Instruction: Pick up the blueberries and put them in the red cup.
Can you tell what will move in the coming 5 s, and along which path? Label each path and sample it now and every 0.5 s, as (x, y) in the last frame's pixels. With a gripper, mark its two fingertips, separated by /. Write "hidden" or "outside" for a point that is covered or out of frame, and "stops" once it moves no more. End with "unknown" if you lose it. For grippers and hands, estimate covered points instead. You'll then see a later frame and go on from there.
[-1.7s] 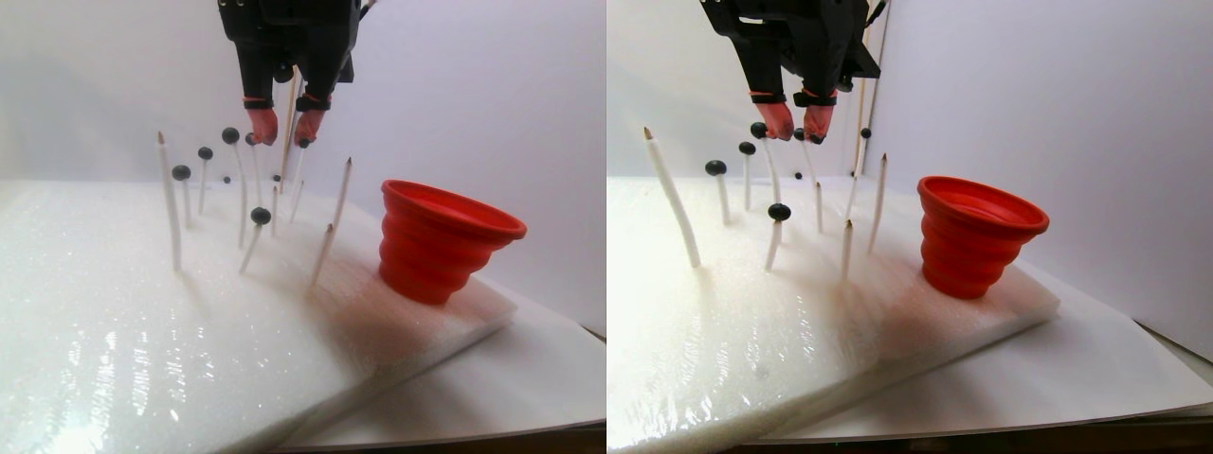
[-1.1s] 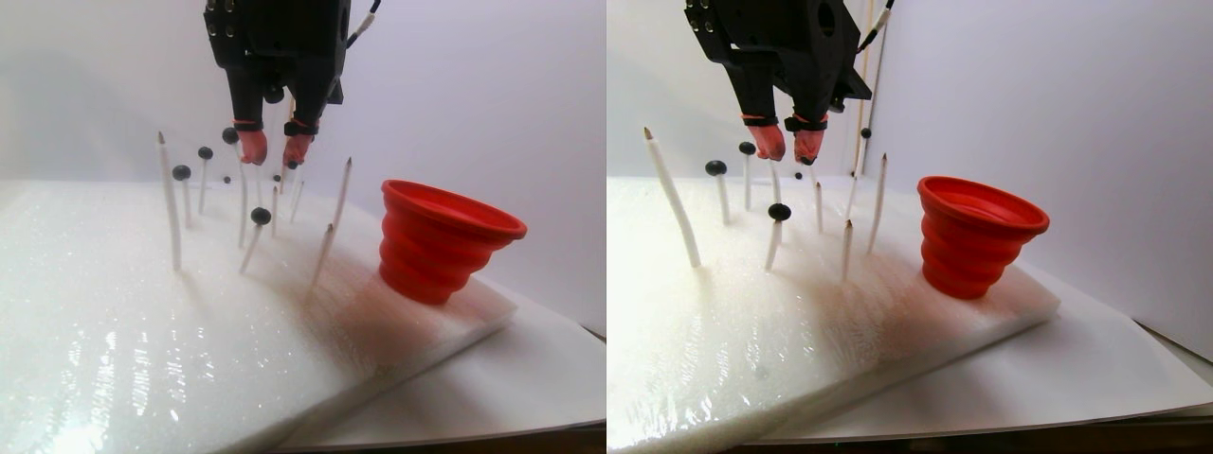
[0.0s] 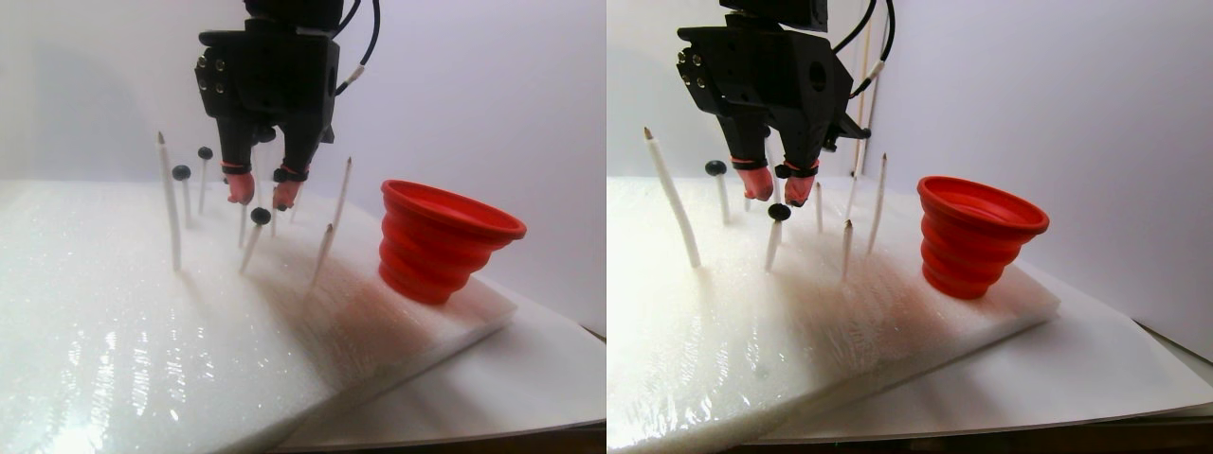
blueberry: (260, 216) (260, 216) (260, 216) (260, 216) (260, 216) (261, 217) (264, 205) (273, 189) (296, 180) (327, 172) (358, 157)
gripper: (243, 204)/(282, 208) (241, 215)/(280, 220) (239, 226)/(277, 231) (240, 222)/(278, 228) (244, 225)/(279, 230) (246, 227)/(279, 232) (248, 214)/(280, 219) (256, 198)/(288, 202) (279, 190)/(313, 194) (308, 184)/(344, 187) (340, 170)/(375, 171)

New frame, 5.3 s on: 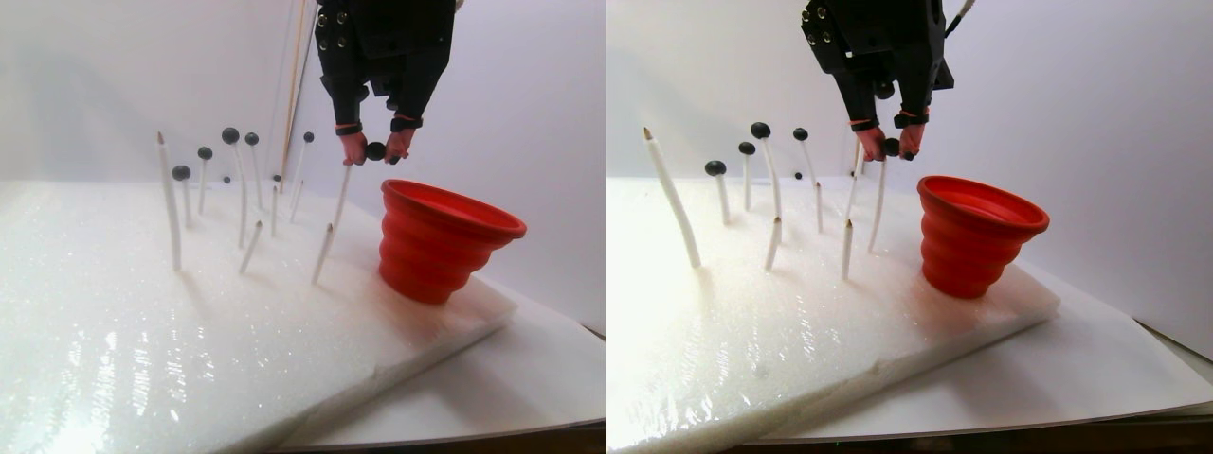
blueberry: (375, 149) (406, 134) (432, 138) (443, 138) hidden hidden hidden hidden hidden hidden hidden
gripper: (356, 163)/(392, 163) (387, 148)/(423, 146) (413, 151)/(449, 148) (422, 151)/(460, 147) (410, 148)/(450, 145) (384, 143)/(423, 140) (347, 137)/(384, 135) (311, 125)/(347, 124) (276, 109)/(312, 109) (256, 95)/(292, 96) (238, 85)/(275, 87)

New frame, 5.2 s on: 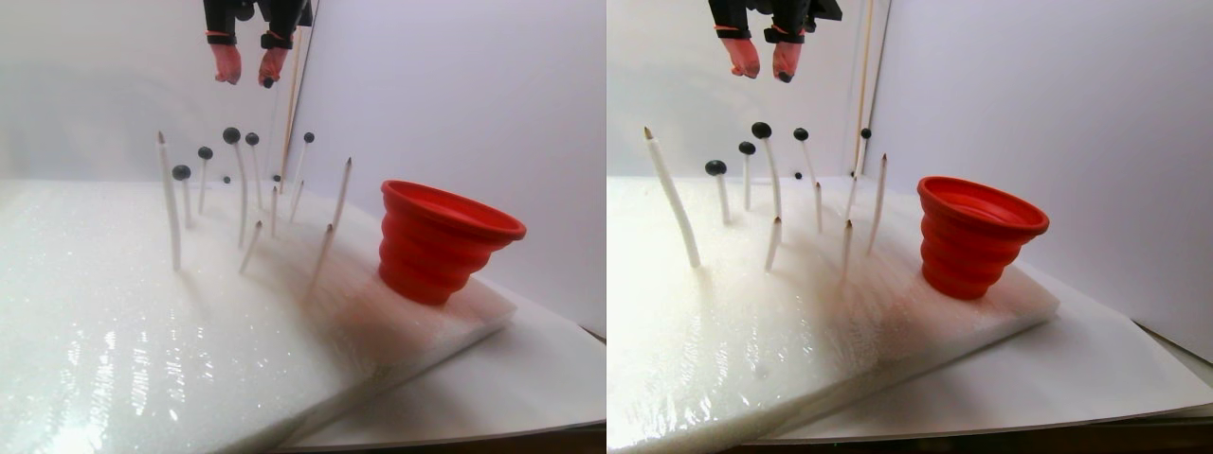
gripper: (229, 83)/(267, 85) (218, 87)/(258, 90) (215, 107)/(258, 109) (211, 126)/(257, 128) (207, 133)/(253, 135) stops

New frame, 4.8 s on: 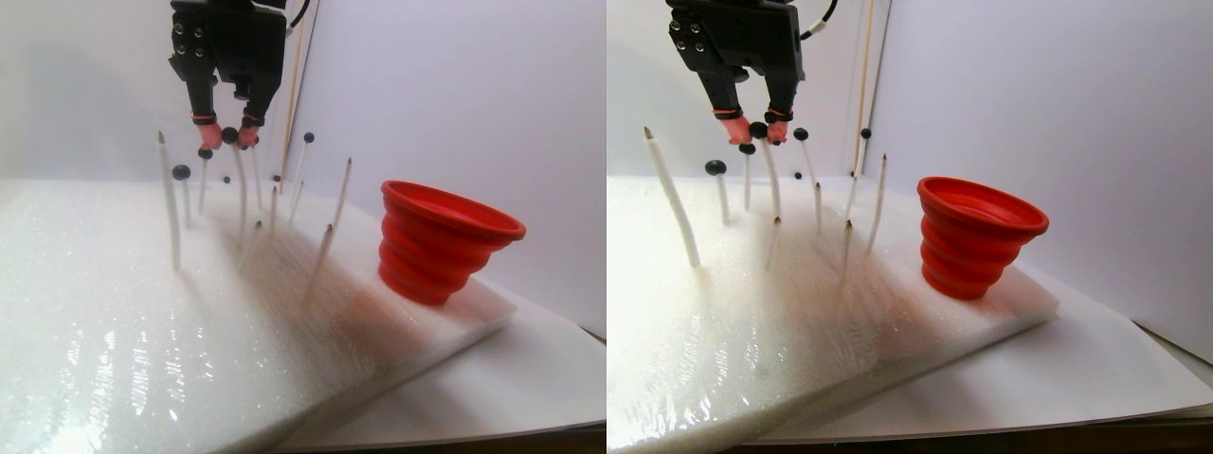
blueberry: (229, 134) (229, 117) (253, 113) (282, 110) (316, 109) (348, 107) (380, 104) (415, 112) (438, 121) (451, 127) hidden
gripper: (210, 149)/(246, 149) (212, 131)/(246, 131) (236, 127)/(270, 126) (265, 126)/(298, 124) (299, 126)/(332, 124) (331, 125)/(364, 121) (363, 123)/(397, 118) (396, 131)/(432, 125) (419, 139)/(455, 134) (431, 146)/(468, 140) (428, 147)/(468, 141)

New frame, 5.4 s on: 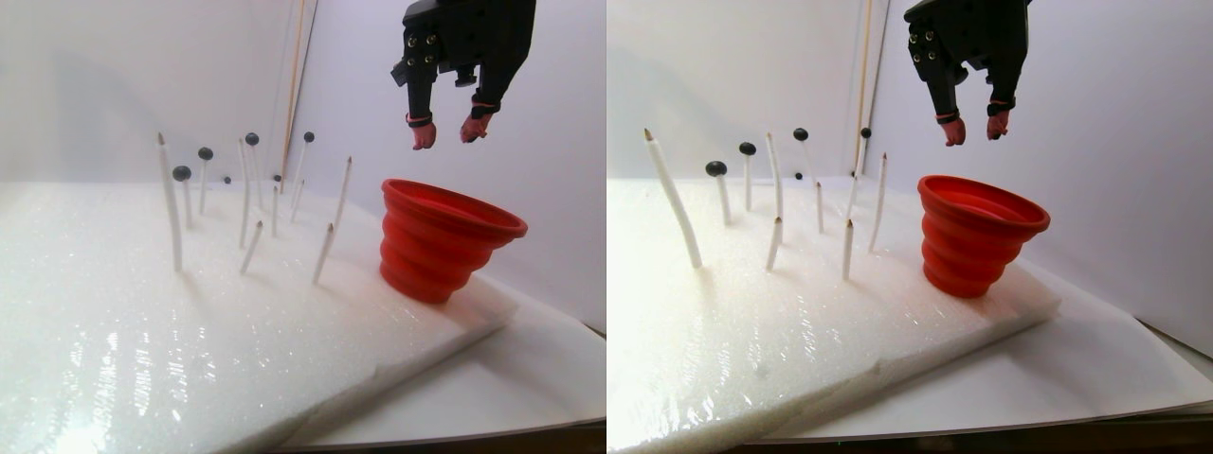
gripper: (425, 148)/(468, 142) (392, 144)/(430, 140) (354, 123)/(390, 119) (325, 113)/(360, 112) (295, 104)/(329, 105) (272, 101)/(307, 103) (260, 109)/(296, 111) (252, 117)/(287, 119) (245, 125)/(280, 127) (241, 131)/(274, 132) (238, 135)/(271, 135)

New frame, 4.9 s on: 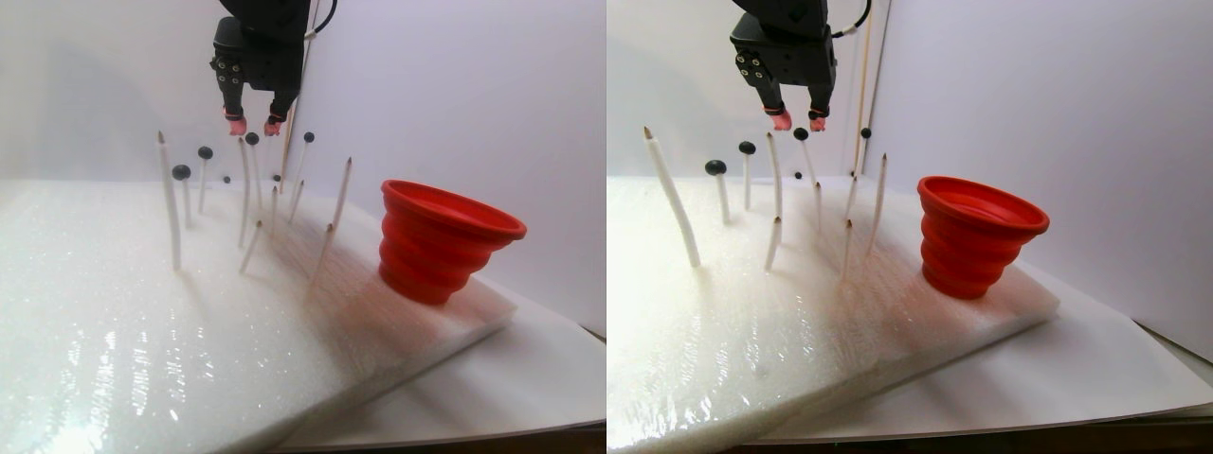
blueberry: (252, 138) (252, 138) (252, 138) (252, 138) (254, 138) (256, 137) (254, 129) (260, 123) (273, 118) (284, 110) (290, 102)
gripper: (239, 134)/(271, 134) (237, 139)/(269, 139) (235, 144)/(269, 144) (236, 144)/(269, 144) (240, 146)/(269, 146) (243, 145)/(269, 145) (240, 138)/(268, 138) (247, 131)/(275, 132) (259, 127)/(288, 128) (269, 120)/(299, 120) (275, 112)/(305, 112)

